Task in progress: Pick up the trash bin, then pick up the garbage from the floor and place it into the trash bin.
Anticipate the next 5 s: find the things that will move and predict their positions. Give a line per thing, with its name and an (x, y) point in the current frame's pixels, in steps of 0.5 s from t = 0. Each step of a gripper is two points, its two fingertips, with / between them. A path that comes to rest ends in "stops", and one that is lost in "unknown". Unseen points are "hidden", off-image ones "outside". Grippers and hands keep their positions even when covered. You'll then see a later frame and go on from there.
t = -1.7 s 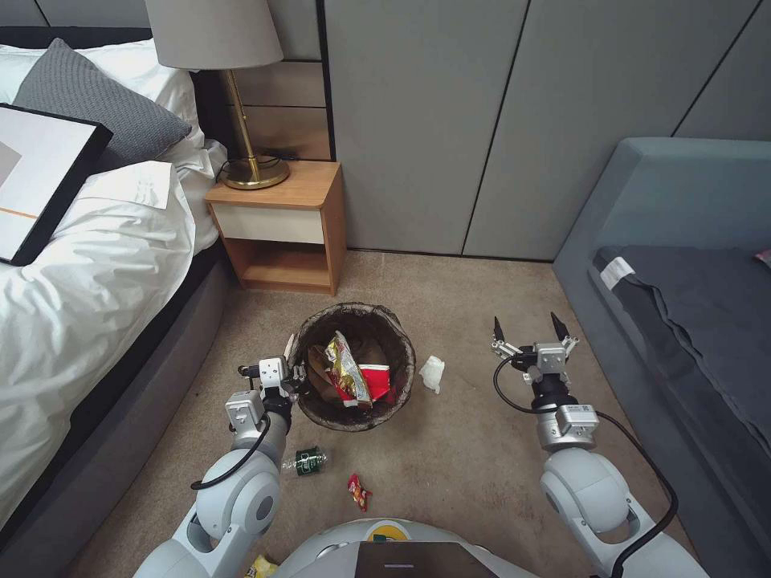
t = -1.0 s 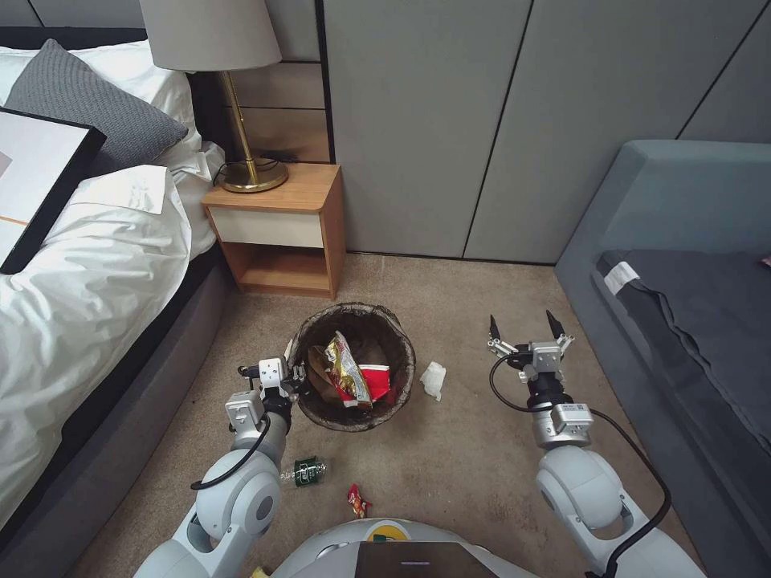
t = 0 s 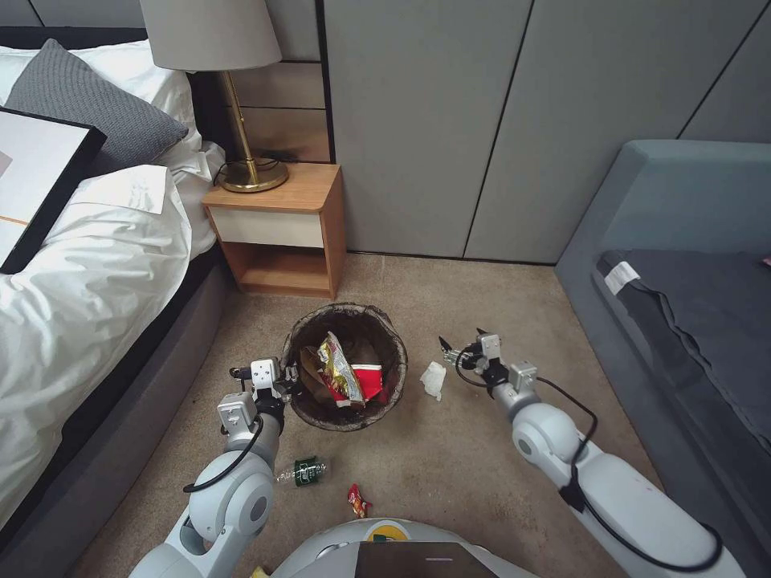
crumpled white tissue: (432, 379) (432, 379) (432, 379) (432, 379) (432, 379) (432, 379) (433, 379) (433, 378) (433, 377) (442, 350) (462, 283)
robot's right gripper: (477, 327)/(440, 335) (469, 339)/(435, 344) (454, 354)/(422, 360) (443, 368)/(411, 374) (449, 374)/(418, 379) (447, 373)/(416, 378) (447, 375)/(416, 380) (439, 377)/(422, 380) (432, 378)/(431, 378) (434, 371)/(434, 371) (470, 303)/(469, 303)

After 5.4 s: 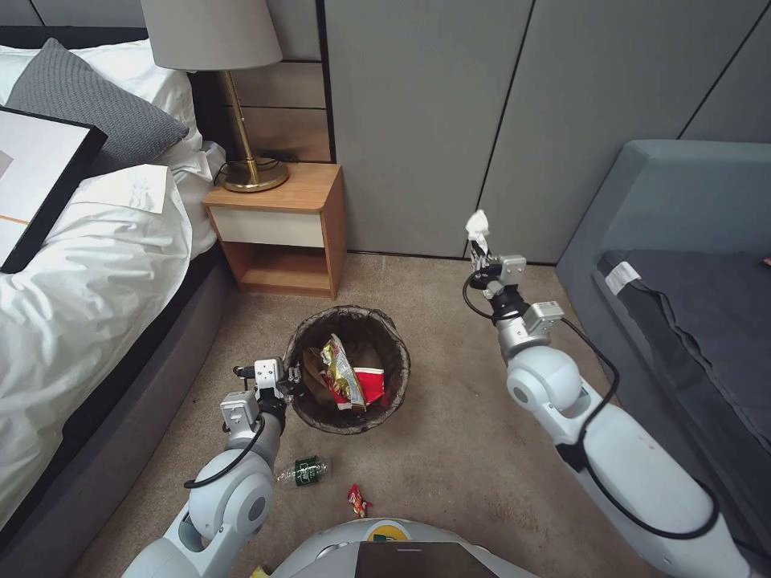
crumpled white tissue: (478, 230) (432, 262) (385, 293) (342, 325) (340, 333) (335, 340) (325, 390) (319, 384) stops
robot's right gripper: (481, 243)/(481, 243) (429, 228)/(429, 228) (368, 288)/(368, 288) (345, 333)/(345, 334) (338, 348)/(338, 348) (344, 342)/(333, 352) (356, 335)/(324, 362) (370, 310)/(331, 340) (442, 255)/(395, 274) (525, 272)/(472, 280) (534, 306)/(480, 311)

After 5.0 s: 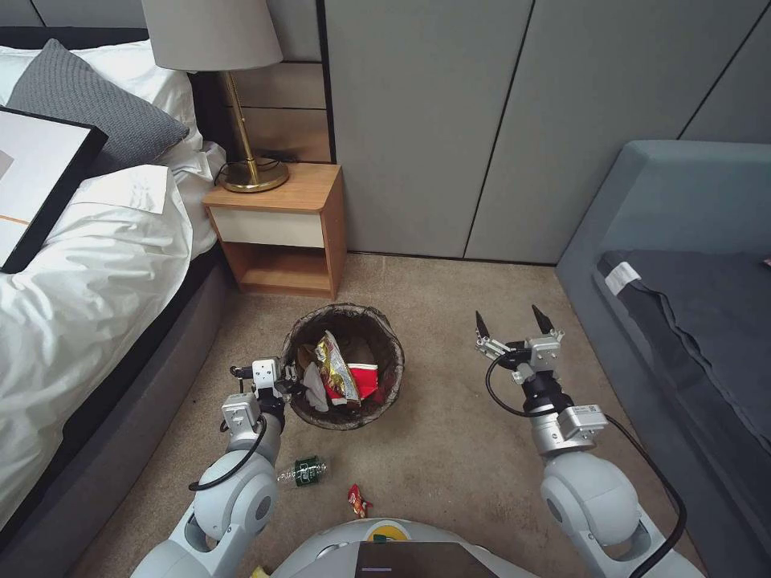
flattened red paper cup: hidden hidden hidden hidden hidden hidden (407, 354) (417, 356) (420, 356) stops
robot's right gripper: (534, 306)/(480, 311) (518, 309)/(467, 316) (516, 309)/(466, 315) (517, 308)/(466, 313) (516, 307)/(465, 312) (515, 306)/(465, 312) (513, 306)/(463, 312) (513, 306)/(463, 311) (516, 308)/(466, 311) stops

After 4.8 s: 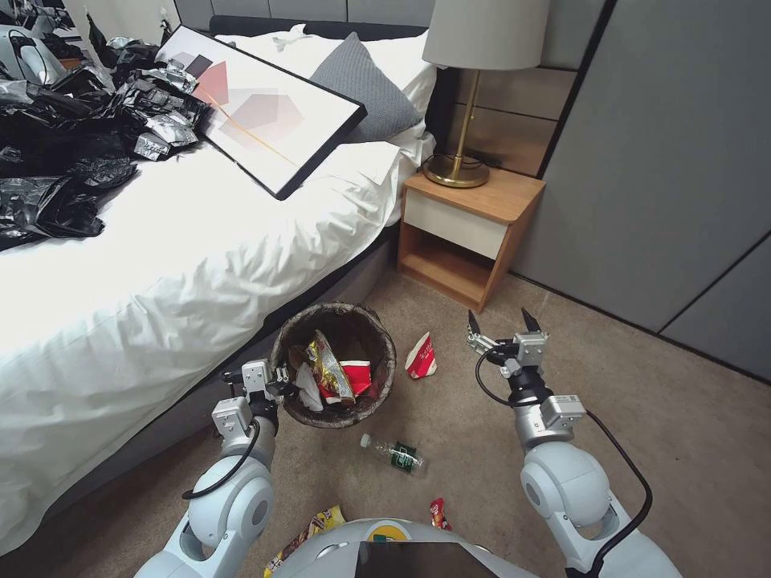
robot's right gripper: (522, 309)/(471, 310) (521, 308)/(471, 310) (521, 307)/(470, 308) (510, 309)/(463, 312) (482, 327)/(444, 331) (453, 327)/(419, 329) (427, 341)/(394, 340) (437, 348)/(404, 346) (439, 350)/(406, 348) (430, 359)/(398, 358) (431, 371)/(399, 371)

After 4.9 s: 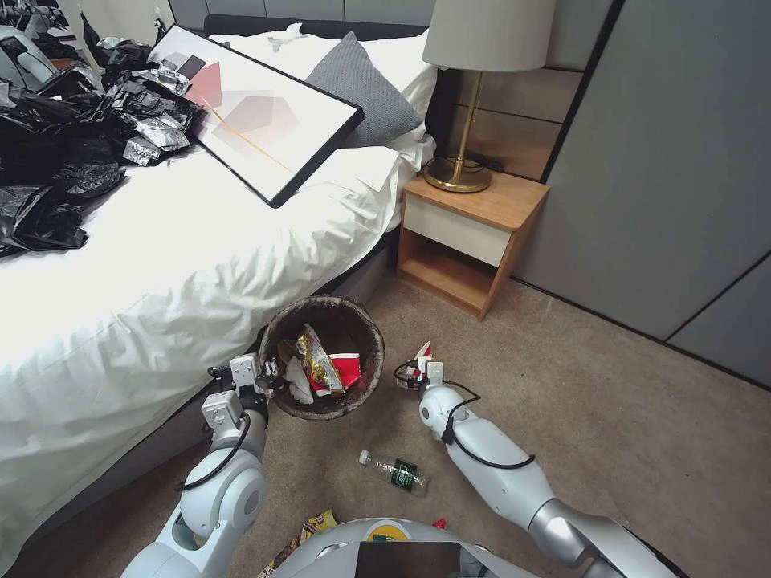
dark round trash bin: (322, 356) (322, 356) (320, 355) (321, 355) (325, 359) (332, 368) (334, 372) (335, 373) (332, 370) (330, 364) (330, 362)
crumpled white tissue: (298, 379) (298, 379) (296, 378) (297, 378) (300, 382) (306, 390) (308, 394) (308, 395) (307, 392) (305, 387) (305, 385)
flattened red paper cup: (422, 368) (422, 368) (422, 367) (419, 358) (437, 327) (462, 258) (442, 221) (380, 257) (336, 310) (324, 336) (326, 349)
robot's left gripper: (272, 347)/(274, 346) (271, 346)/(273, 346) (270, 346)/(272, 345) (271, 345)/(273, 345) (274, 346)/(276, 346) (283, 355)/(285, 355) (289, 360)/(290, 360) (288, 360)/(290, 360) (285, 357)/(287, 356) (282, 352)/(284, 351) (282, 351)/(284, 350)
robot's right gripper: (431, 370)/(399, 370) (431, 372)/(399, 372) (422, 369)/(408, 370) (421, 367)/(421, 367) (436, 345)/(436, 345) (472, 280)/(472, 280) (464, 211)/(464, 211) (388, 265)/(387, 265) (346, 325)/(346, 325) (333, 346)/(332, 346) (337, 340)/(330, 346)

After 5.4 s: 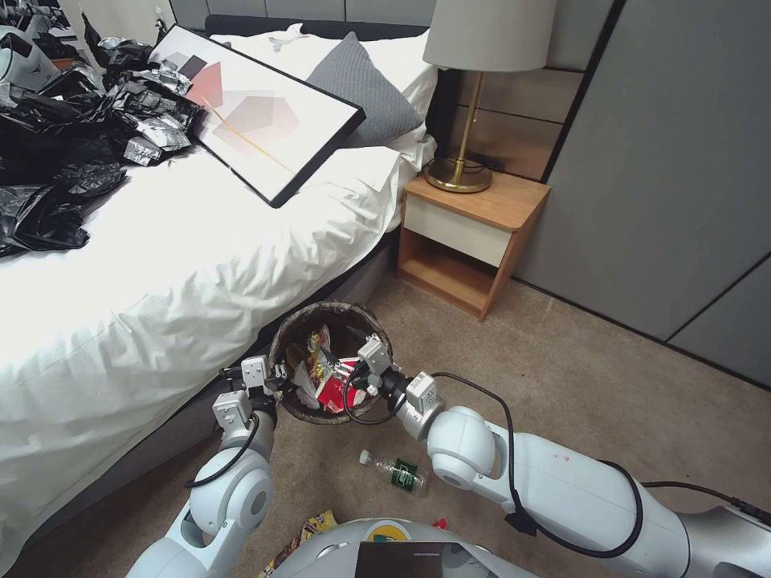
dark round trash bin: (330, 362) (333, 366) (335, 368) (337, 371) (346, 383) (348, 390) (348, 393) (347, 393) (346, 391) stops
crumpled white tissue: (305, 385) (306, 388) (308, 390) (311, 393) (317, 405) stops
flattened red paper cup: (340, 388) (341, 390) (343, 393) (346, 396) (354, 409) (356, 416) (356, 418) (355, 418) stops
robot's left gripper: (282, 350)/(284, 350) (284, 352)/(286, 352) (286, 355)/(288, 354) (288, 357)/(290, 357) (295, 367)/(297, 366) stops
robot's right gripper: (346, 330)/(322, 349) (384, 264)/(338, 291) (462, 230)/(412, 246) (524, 286)/(472, 292) (531, 314)/(479, 318) (530, 327)/(478, 329) (529, 326)/(477, 327) stops

